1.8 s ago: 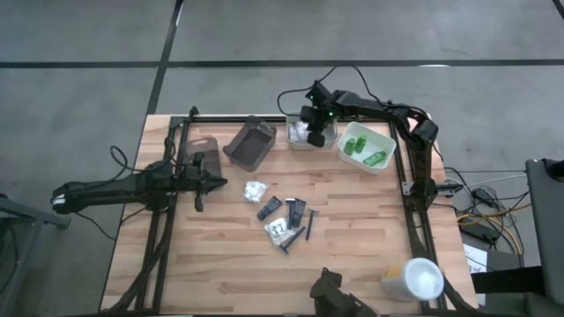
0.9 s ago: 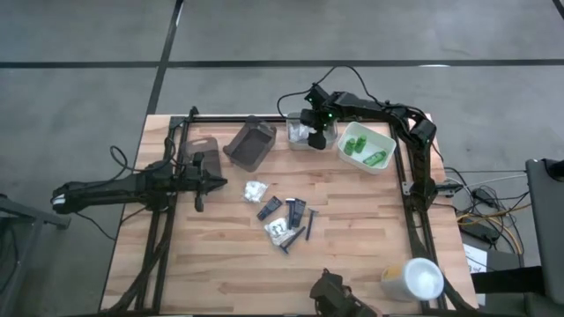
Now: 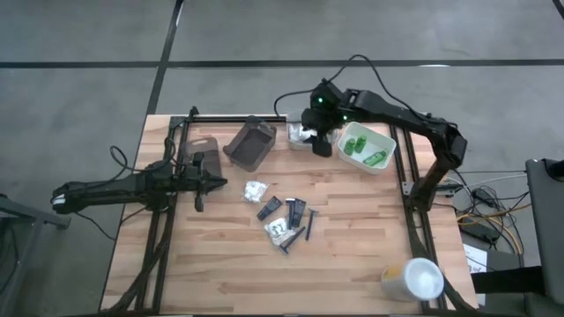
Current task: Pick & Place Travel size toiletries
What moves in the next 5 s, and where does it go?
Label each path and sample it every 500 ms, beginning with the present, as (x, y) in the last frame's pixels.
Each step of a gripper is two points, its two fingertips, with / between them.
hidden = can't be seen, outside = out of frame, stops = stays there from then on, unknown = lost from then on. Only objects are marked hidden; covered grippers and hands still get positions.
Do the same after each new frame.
dark blue disposable razor: (310, 224) (310, 224) (310, 224) (310, 224) (310, 224) (310, 224) (310, 224) (310, 224) (311, 224) (317, 224) (322, 224)
robot's right gripper: (304, 143)/(303, 132) (299, 172)/(297, 163) (310, 203)/(309, 196) (312, 213)/(315, 208) (308, 217)/(316, 215) (310, 213)/(317, 212) (309, 214)/(316, 213) (304, 221)/(310, 218) (301, 222)/(305, 220) (311, 227)/(315, 224) (328, 219)/(332, 217)

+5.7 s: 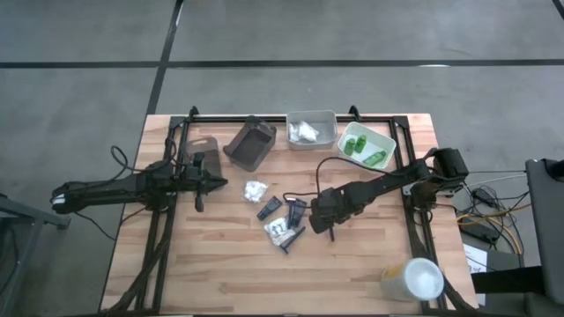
dark blue disposable razor: (329, 225) (329, 224) (323, 222) (301, 211) (284, 181) (273, 159) (271, 148) (268, 139) (267, 138) (266, 136) (264, 134)
robot's left gripper: (229, 183)/(229, 185) (229, 183)/(229, 185) (229, 183)/(229, 185) (229, 183)/(229, 185) (229, 183)/(229, 185) (228, 178)/(228, 179) (214, 141)/(214, 142) (255, 130)/(257, 135) (266, 124)/(268, 129) (263, 125)/(264, 129) (262, 125)/(263, 127)
robot's right gripper: (326, 223)/(332, 220) (329, 223)/(331, 222) (320, 222)/(321, 221) (296, 214)/(297, 214) (275, 180)/(275, 180) (272, 161)/(272, 160) (269, 152)/(269, 151) (265, 137)/(265, 137) stops

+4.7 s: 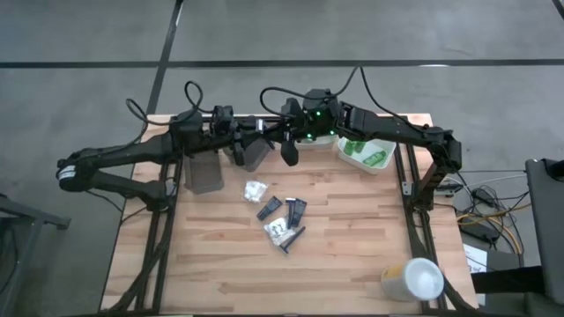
dark blue disposable razor: (265, 136) (262, 133) (253, 130) (250, 137) (249, 144) (247, 144) (246, 145) (245, 145) (245, 145) hidden hidden
robot's left gripper: (263, 126)/(263, 127) (260, 123)/(261, 125) (247, 121)/(248, 121) (247, 137)/(249, 138) (251, 139)/(252, 140) (248, 136)/(249, 137) (248, 135)/(250, 137) (248, 135)/(252, 138) (250, 130)/(254, 133) (255, 139)/(259, 143) (267, 176)/(269, 181)
robot's right gripper: (263, 136)/(263, 135) (265, 135)/(267, 129) (269, 139)/(273, 127) (270, 140)/(273, 128) (272, 141)/(275, 131) (272, 141)/(275, 132) (272, 141)/(275, 133) (273, 139)/(274, 134) (276, 141)/(277, 138) (295, 135)/(296, 134) (315, 146)/(317, 143)

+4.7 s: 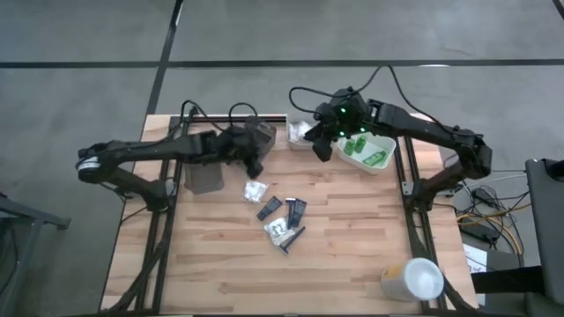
dark blue disposable razor: (290, 213) (290, 213) (290, 213) (290, 213) (291, 213) (293, 212) (301, 199) stops
printed white plastic packet: (279, 232) (279, 232) (279, 232) (279, 231) (280, 229) (281, 226) (283, 201) (281, 189) stops
robot's left gripper: (261, 149)/(264, 154) (268, 190)/(269, 195) (273, 211)/(271, 221) (281, 224)/(278, 235) (280, 229)/(277, 238) (279, 229)/(279, 229) (280, 207)/(280, 207) (278, 193)/(278, 193) (275, 192)/(275, 192) (272, 188)/(272, 188) (272, 185)/(272, 190)
robot's right gripper: (304, 138)/(305, 136) (321, 151)/(323, 148) (322, 164)/(326, 158) (320, 163)/(324, 156) (320, 162)/(324, 157) (321, 162)/(323, 158) (310, 161)/(313, 158) (282, 170)/(286, 168) (272, 178)/(276, 174) (274, 175)/(276, 173) (275, 174)/(275, 174)

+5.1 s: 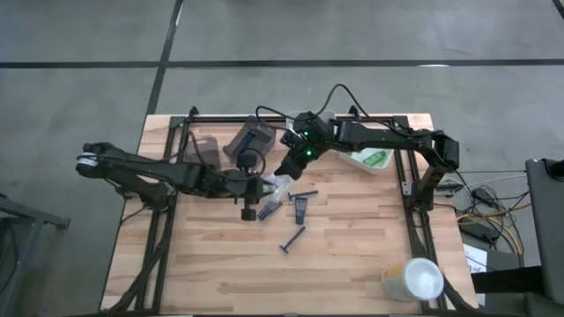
printed white plastic packet: (279, 187) (291, 167) (303, 148) (311, 141) (317, 136) (323, 131) stops
robot's left gripper: (272, 184)/(272, 191) (261, 178)/(263, 192) (255, 166)/(260, 178) (257, 152)/(261, 162) (256, 148)/(259, 158) stops
robot's right gripper: (275, 174)/(275, 174) (284, 170)/(284, 170) (300, 142)/(300, 142) (318, 121)/(318, 121) (327, 116)/(327, 116) (324, 120)/(324, 120) (326, 113)/(326, 113) (320, 124)/(320, 124) (312, 129)/(316, 127) (312, 132)/(320, 127) (314, 124)/(324, 117)

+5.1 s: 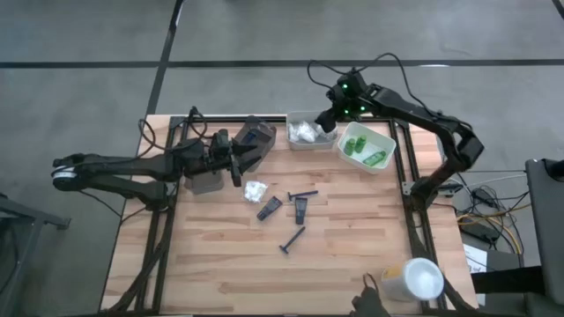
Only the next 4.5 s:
robot's left gripper: (257, 145)/(260, 155) (257, 147)/(260, 157) (256, 151)/(260, 161) (256, 156)/(259, 166) (256, 167)/(258, 178) (254, 172)/(255, 183) (253, 180)/(254, 192) (254, 183)/(254, 194) (254, 187)/(254, 198) (254, 191)/(254, 197)
robot's right gripper: (315, 123)/(324, 115) (320, 138)/(325, 128) (327, 166)/(327, 156) (321, 183)/(320, 174) (313, 204)/(309, 193) (298, 213)/(296, 206) (301, 225)/(299, 222) (326, 227)/(326, 227) (323, 226)/(322, 222) (321, 223)/(319, 215)

